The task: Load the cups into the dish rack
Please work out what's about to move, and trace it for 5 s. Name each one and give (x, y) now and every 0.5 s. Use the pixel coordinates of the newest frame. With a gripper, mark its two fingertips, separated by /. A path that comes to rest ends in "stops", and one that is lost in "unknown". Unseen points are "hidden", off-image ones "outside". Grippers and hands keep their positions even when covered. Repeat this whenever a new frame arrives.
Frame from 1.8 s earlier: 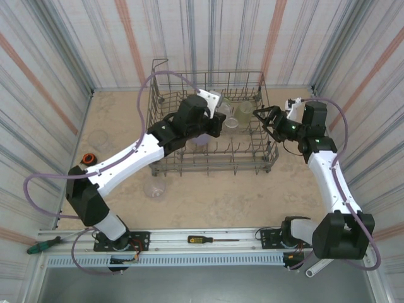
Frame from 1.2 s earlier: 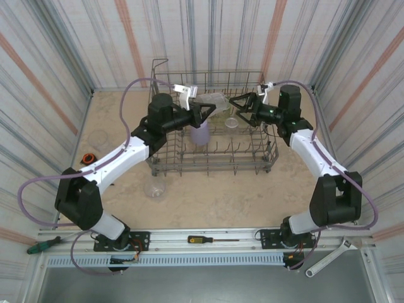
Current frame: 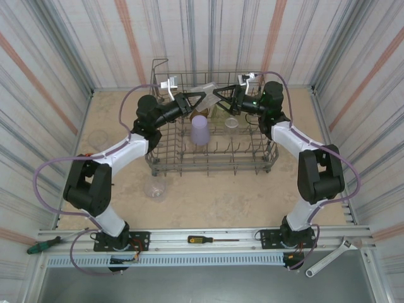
clear plastic cup: (205, 97) (204, 97) (203, 97) (199, 98) (193, 103) (187, 116) (179, 126) (172, 134) (167, 141) (163, 148) (162, 154)
robot's left gripper: (204, 95)/(204, 94) (205, 95)/(205, 95) (204, 96)/(204, 96) (197, 104)/(200, 100) (177, 109)/(186, 102) (145, 113)/(160, 104) (129, 122)/(144, 110) stops
robot's right gripper: (214, 92)/(215, 101) (211, 89)/(213, 97) (210, 89)/(211, 96) (203, 89)/(206, 94) (195, 94)/(200, 97) (186, 109)/(193, 107) (174, 125)/(182, 118) (170, 135)/(176, 124) (166, 141)/(172, 130) (163, 149)/(169, 137) (161, 157)/(166, 144)

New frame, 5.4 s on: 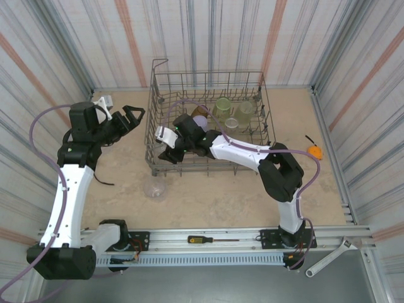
robot's left gripper: (129, 124)/(143, 112) (128, 125)/(142, 113) (128, 125)/(142, 113) (126, 126)/(141, 114) (121, 133)/(137, 121) (129, 155)/(144, 141) (138, 169)/(156, 158) (143, 173)/(164, 165) (145, 179)/(164, 173) (154, 183)/(171, 179) (159, 186)/(170, 184)
robot's right gripper: (160, 157)/(164, 144) (160, 157)/(164, 143) (159, 157)/(167, 139) (158, 156)/(169, 137) (167, 150)/(181, 132) (177, 148)/(193, 132) (188, 149)/(206, 135) (196, 148)/(214, 136) (198, 148)/(217, 136) (200, 148)/(219, 137) (201, 147)/(220, 137)

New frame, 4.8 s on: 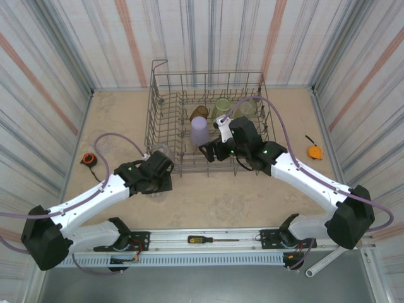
clear plastic cup: (155, 188) (155, 189) (152, 190) (143, 185) (131, 179) (126, 164) (125, 143) (128, 130) (132, 117) (141, 106) (156, 101)
robot's left gripper: (158, 185)/(170, 182) (162, 184)/(168, 183) (160, 184)/(161, 184) (150, 185)/(151, 185) (139, 178)/(140, 178) (127, 164)/(128, 164) (128, 141)/(129, 141) (130, 128)/(131, 127) (134, 113)/(135, 113) (142, 99)/(143, 99) (156, 97)/(157, 97)
robot's right gripper: (200, 148)/(219, 137) (201, 147)/(220, 137) (202, 147)/(221, 137) (202, 147)/(221, 137) (202, 146)/(221, 137) (203, 146)/(222, 136) (203, 146)/(222, 137) (204, 144)/(223, 136) (204, 140)/(222, 133) (203, 128)/(219, 125) (207, 114)/(220, 115)

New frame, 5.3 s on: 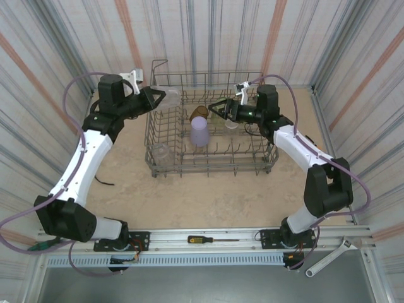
clear plastic cup: (165, 98) (175, 94) (180, 93) (184, 93) (187, 91) (189, 92) (189, 94) (189, 97) (193, 101) (182, 112) (176, 118)
robot's left gripper: (164, 94)/(164, 94) (170, 90)/(171, 89) (174, 89)/(175, 89) (178, 89)/(178, 89) (180, 87)/(180, 87) (182, 89)/(182, 88) (181, 94)/(183, 89) (173, 99)/(180, 92) (145, 108)/(158, 100) (127, 118)/(146, 111) (118, 125)/(139, 117)
robot's right gripper: (209, 108)/(218, 111) (207, 100)/(212, 106) (204, 92)/(207, 99) (201, 87)/(201, 96) (197, 85)/(196, 95) (194, 86)/(194, 93) (194, 87)/(193, 94) (195, 90)/(196, 97) (197, 94)/(203, 98) (184, 108)/(195, 106) (170, 116)/(181, 108)

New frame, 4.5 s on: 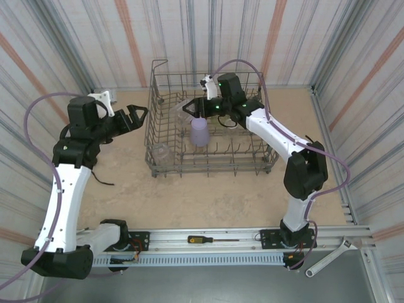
clear plastic cup: (182, 112) (176, 118) (170, 123) (165, 127) (164, 131) (163, 135) stops
robot's left gripper: (127, 118)/(146, 111) (118, 125)/(139, 117) (118, 127)/(139, 120) (116, 128)/(137, 121) (116, 129)/(137, 121) (116, 130)/(137, 122) (116, 130)/(137, 122) (116, 130)/(137, 123) (115, 130)/(136, 122) (112, 135)/(133, 126) (104, 141)/(125, 129)
robot's right gripper: (184, 108)/(195, 106) (170, 116)/(182, 108) (166, 126)/(175, 116) (161, 127)/(170, 116) (160, 131)/(169, 120) (161, 136)/(168, 124) (159, 138)/(169, 123) (157, 137)/(169, 120) (164, 122)/(180, 107) (176, 121)/(194, 108) (194, 120)/(214, 110)

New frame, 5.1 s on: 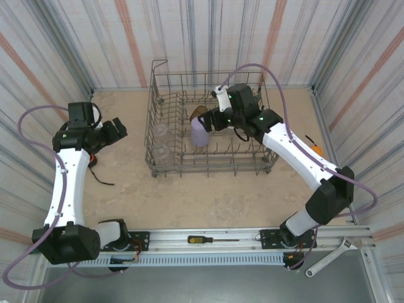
clear plastic cup: (100, 141) (100, 141) (100, 141) (100, 141) (101, 140) (102, 137) (105, 131) (108, 125) (111, 116) (117, 105) (124, 95)
robot's left gripper: (104, 142)/(125, 129) (104, 144)/(124, 131) (99, 141)/(119, 128) (100, 133)/(118, 122) (104, 136)/(120, 128) (107, 136)/(112, 133) (110, 135)/(111, 134) (112, 126)/(113, 125) (112, 109)/(113, 108) (116, 101)/(117, 100) (122, 91)/(122, 90)
robot's right gripper: (199, 119)/(219, 110) (218, 122)/(238, 117) (226, 129)/(246, 125) (233, 128)/(252, 126) (236, 127)/(256, 126) (236, 127)/(256, 127) (237, 125)/(257, 126) (237, 126)/(256, 128) (237, 125)/(256, 127) (235, 126)/(254, 128) (228, 126)/(247, 127)

